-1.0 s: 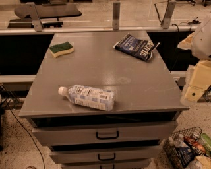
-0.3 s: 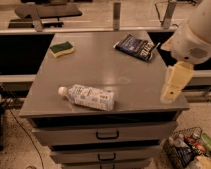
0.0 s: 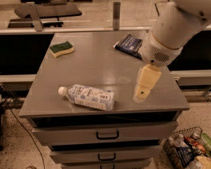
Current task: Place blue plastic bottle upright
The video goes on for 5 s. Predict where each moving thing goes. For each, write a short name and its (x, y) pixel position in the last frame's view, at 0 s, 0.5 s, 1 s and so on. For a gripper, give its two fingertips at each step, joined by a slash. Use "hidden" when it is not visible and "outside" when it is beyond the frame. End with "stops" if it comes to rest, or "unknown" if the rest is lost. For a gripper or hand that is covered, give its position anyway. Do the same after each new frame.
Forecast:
clear blue plastic bottle: (88, 97) (88, 97) (88, 97) (88, 97) (88, 97) (88, 97) (88, 97) (92, 79) (96, 62) (94, 54) (92, 47)
robot gripper: (138, 101)/(137, 86) (113, 102)/(115, 85) (96, 104)/(100, 85) (85, 107)/(91, 86) (78, 108)/(84, 87) (73, 107)/(79, 89) (72, 102)/(77, 90) (76, 83)/(82, 72) (81, 64)/(86, 54) (81, 55)/(87, 44) (82, 47)/(88, 33)

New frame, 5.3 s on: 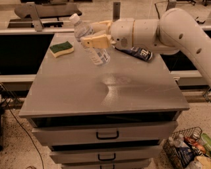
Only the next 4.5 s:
clear blue plastic bottle: (91, 42) (94, 45) (98, 48) (100, 52) (101, 56) (103, 59) (105, 62) (108, 63) stops
robot gripper: (82, 41)/(88, 27) (87, 45)/(94, 32) (92, 47)/(100, 35) (96, 51)/(103, 39) (98, 55)/(105, 42) (99, 58)/(106, 45) (101, 62)/(109, 49) (105, 70)/(113, 50) (111, 78)/(119, 48) (114, 80)/(121, 46)

